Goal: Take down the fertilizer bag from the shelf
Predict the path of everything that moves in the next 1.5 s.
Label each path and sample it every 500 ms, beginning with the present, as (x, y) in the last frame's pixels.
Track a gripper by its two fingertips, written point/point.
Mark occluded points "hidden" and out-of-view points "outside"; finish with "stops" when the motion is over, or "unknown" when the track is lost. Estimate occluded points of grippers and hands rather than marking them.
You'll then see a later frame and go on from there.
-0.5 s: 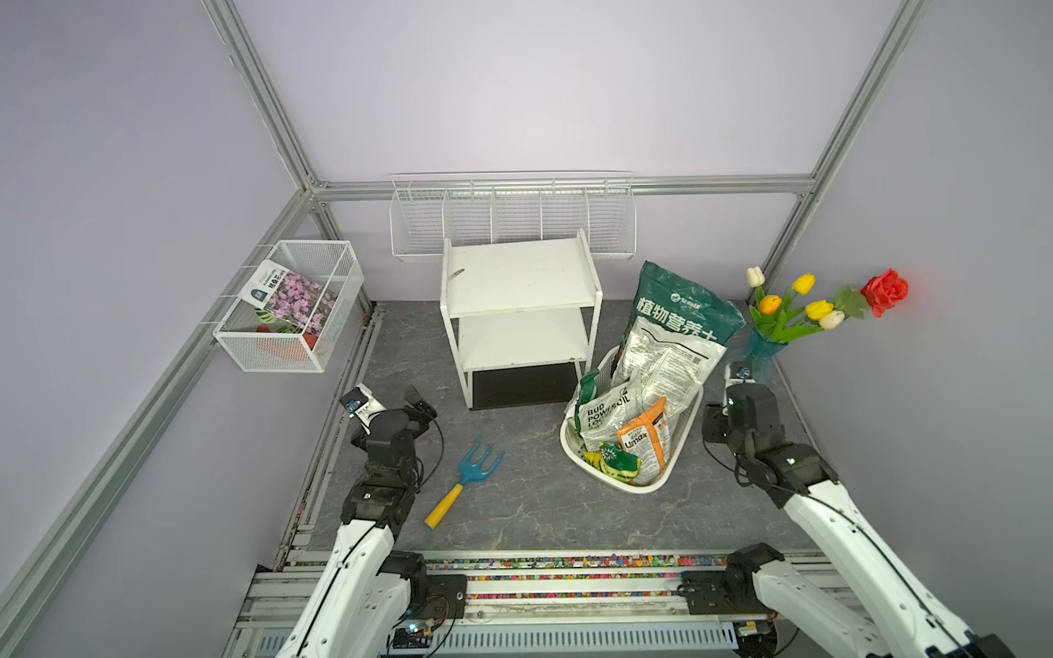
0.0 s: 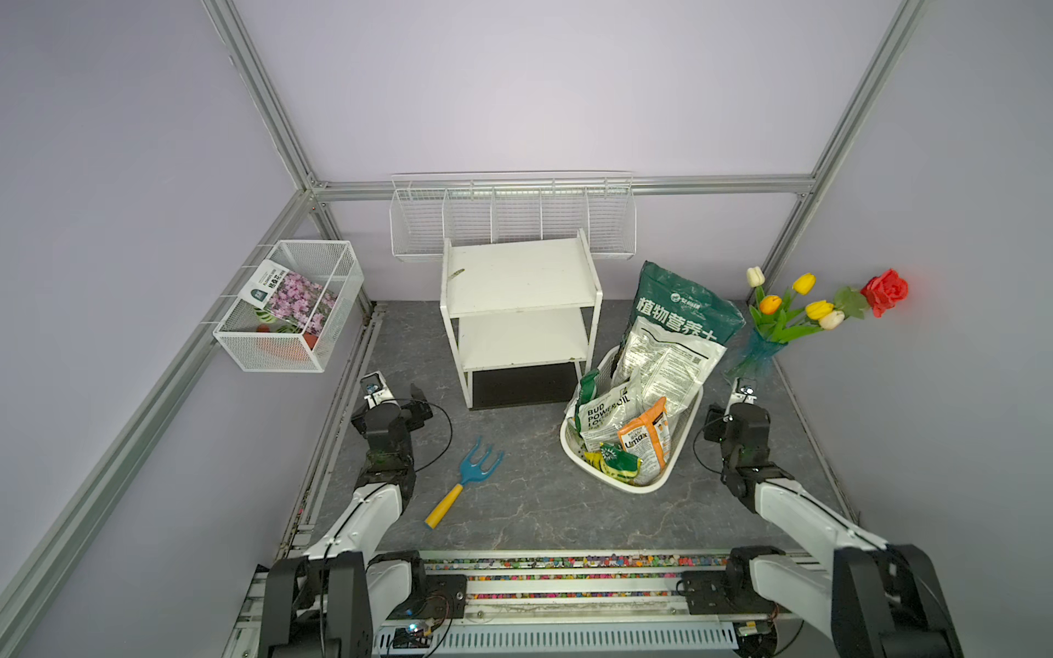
robot's left gripper: (371, 403)/(415, 387) (393, 399)/(435, 390) stops
robot's right gripper: (714, 402)/(741, 409) (702, 395)/(729, 399) (698, 387)/(739, 393) (698, 387)/(739, 393)

